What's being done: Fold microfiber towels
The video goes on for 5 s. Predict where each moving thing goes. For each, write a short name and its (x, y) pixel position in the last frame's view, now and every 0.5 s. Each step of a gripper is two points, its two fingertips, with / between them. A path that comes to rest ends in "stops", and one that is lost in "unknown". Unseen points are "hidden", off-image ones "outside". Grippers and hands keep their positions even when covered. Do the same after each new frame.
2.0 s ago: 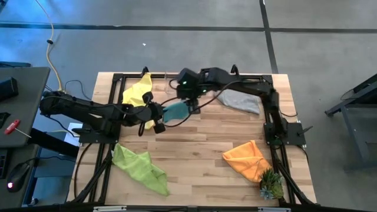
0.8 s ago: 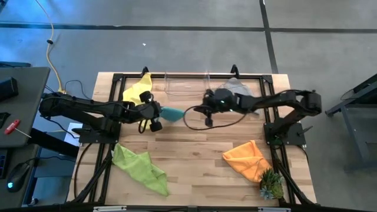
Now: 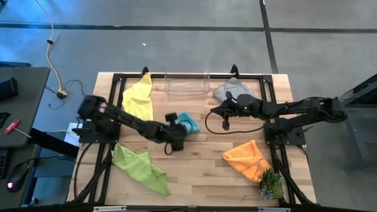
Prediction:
teal microfiber towel: (186, 124) (191, 140) (190, 140) (189, 140) stops
robot's left gripper: (183, 128)/(184, 129) (191, 147)/(190, 154) (183, 145)/(182, 148) (176, 134)/(176, 134) (172, 135)/(172, 139) (172, 136)/(171, 141) (170, 140)/(171, 146) (174, 142)/(175, 146) (173, 140)/(173, 145) (173, 140)/(171, 145) (174, 143)/(173, 144)
robot's right gripper: (210, 110)/(210, 110) (210, 117)/(210, 116) (204, 132)/(205, 129) (191, 132)/(193, 126) (189, 129)/(191, 125) (186, 126)/(186, 126) stops

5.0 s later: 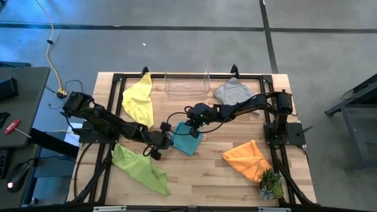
robot's left gripper: (174, 143)/(173, 144) (174, 142)/(172, 146) (174, 144)/(173, 145) (175, 142)/(175, 142) (174, 141)/(173, 143) (173, 142)/(171, 145) (172, 143)/(171, 144) (171, 136)/(170, 139) (169, 139)/(169, 141) (172, 137)/(172, 140) (172, 127)/(173, 132)
robot's right gripper: (185, 124)/(185, 124) (185, 124)/(185, 124) (185, 124)/(185, 124) (186, 125)/(186, 125) (187, 125)/(187, 125) (186, 125)/(186, 125) (188, 125)/(188, 125) (190, 125)/(191, 121) stops

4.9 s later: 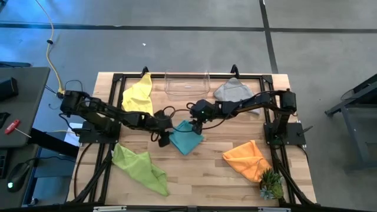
teal microfiber towel: (186, 137) (185, 137) (185, 137) (191, 144) (197, 152) (201, 157) (200, 156) (199, 149) (198, 139) stops
robot's left gripper: (172, 128)/(173, 133) (173, 130)/(173, 132) (173, 129)/(173, 129) (175, 130)/(175, 130) (176, 132)/(176, 132) (177, 136)/(177, 137) (176, 134)/(176, 134) (174, 129)/(174, 130) (174, 134)/(174, 137) (180, 136)/(180, 136) (190, 128)/(190, 128)
robot's right gripper: (188, 123)/(190, 119) (188, 127)/(190, 123) (186, 131)/(186, 130) (195, 150)/(195, 150) (207, 171)/(207, 170) (218, 189)/(217, 182) (200, 143)/(200, 142) (199, 121)/(199, 121) (198, 124)/(199, 121) (194, 154)/(195, 151) (196, 162)/(196, 162)

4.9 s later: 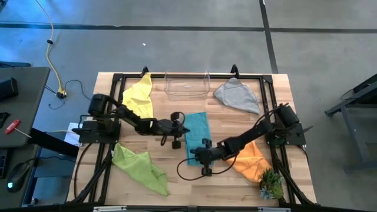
robot's left gripper: (190, 131)/(190, 131) (188, 121)/(188, 121) (189, 120)/(189, 120) (184, 141)/(184, 141) (187, 161)/(185, 166) (192, 161)/(190, 165) (189, 163)/(189, 163) (185, 162)/(185, 162) (183, 164)/(183, 164) (180, 162)/(180, 162) (178, 163)/(176, 166)
robot's right gripper: (196, 161)/(196, 160) (198, 165)/(198, 165) (196, 165)/(196, 165) (200, 163)/(200, 160) (206, 166)/(206, 159) (206, 166)/(206, 160) (207, 165)/(207, 159) (205, 163)/(205, 157) (199, 147)/(199, 146) stops

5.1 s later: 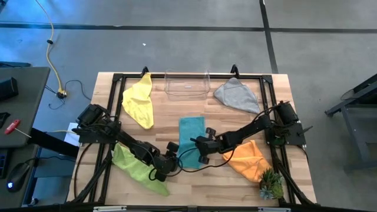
teal microfiber towel: (192, 143) (192, 143) (193, 148) (194, 150) (195, 142) (196, 135) stops
robot's left gripper: (178, 162)/(175, 167) (176, 163)/(173, 168) (180, 146)/(180, 146) (191, 134)/(191, 134) (192, 124)/(192, 124) (192, 121)/(192, 121) stops
robot's right gripper: (199, 147)/(199, 147) (199, 147)/(199, 147) (200, 152)/(200, 152) (198, 154)/(198, 153) (197, 159)/(197, 154) (192, 164)/(192, 159) (194, 161)/(194, 158) (196, 161)/(196, 160) (197, 164)/(197, 162) (198, 164)/(198, 158) (207, 163)/(207, 159)

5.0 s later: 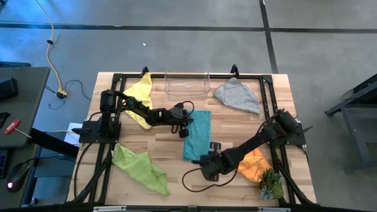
robot's left gripper: (191, 120)/(191, 120) (191, 120)/(191, 120) (191, 120)/(191, 120) (191, 120)/(191, 120) (185, 128)/(185, 129) (178, 154)/(176, 161) (185, 159)/(182, 165) (184, 159)/(183, 160) (182, 160)/(182, 160) (185, 160)/(185, 160) (186, 159)/(186, 159)
robot's right gripper: (207, 163)/(207, 159) (209, 167)/(209, 161) (208, 165)/(207, 160) (206, 160)/(206, 160) (204, 161)/(204, 161) (203, 160)/(203, 160) (202, 161)/(202, 161) (201, 161)/(201, 161) (203, 168)/(203, 162) (196, 171)/(198, 160) (198, 169)/(200, 159)

